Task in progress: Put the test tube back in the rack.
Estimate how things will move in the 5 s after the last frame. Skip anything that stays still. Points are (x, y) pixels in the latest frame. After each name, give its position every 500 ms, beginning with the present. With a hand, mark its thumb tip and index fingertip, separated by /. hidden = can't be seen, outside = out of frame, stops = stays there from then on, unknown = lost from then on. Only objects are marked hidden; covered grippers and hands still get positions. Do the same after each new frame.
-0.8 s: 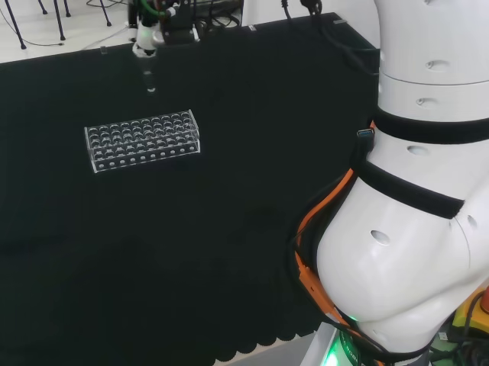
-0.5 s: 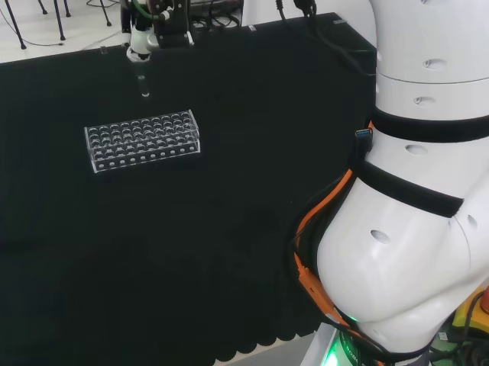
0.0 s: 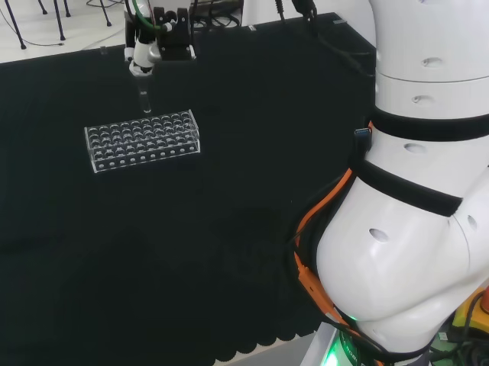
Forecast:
clear glass test tube: (143, 86) (142, 96) (145, 102) (143, 103) (142, 105) (140, 106) (142, 110) (143, 114) (145, 117) (147, 120) (147, 125)
black and white robot hand: (141, 72)/(138, 64) (140, 82)/(138, 73) (142, 90)/(140, 81) (140, 91)/(138, 82) (139, 91)/(137, 83) (137, 92)/(135, 84) (138, 97)/(137, 88) (140, 101)/(138, 92) (142, 104)/(140, 95) (145, 108)/(143, 98) (144, 112)/(142, 103)

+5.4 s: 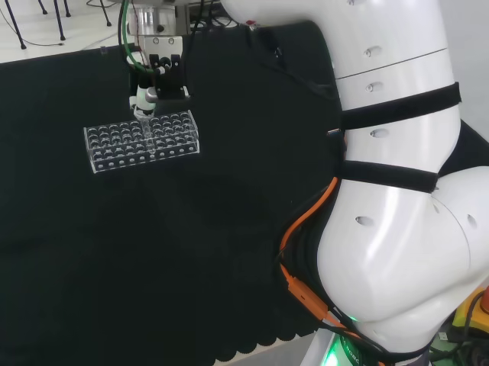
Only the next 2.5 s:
black and white robot hand: (144, 115)/(141, 107) (143, 116)/(141, 107) (136, 118)/(136, 105) (128, 121)/(129, 101) (121, 106)/(121, 81) (114, 79)/(111, 50)

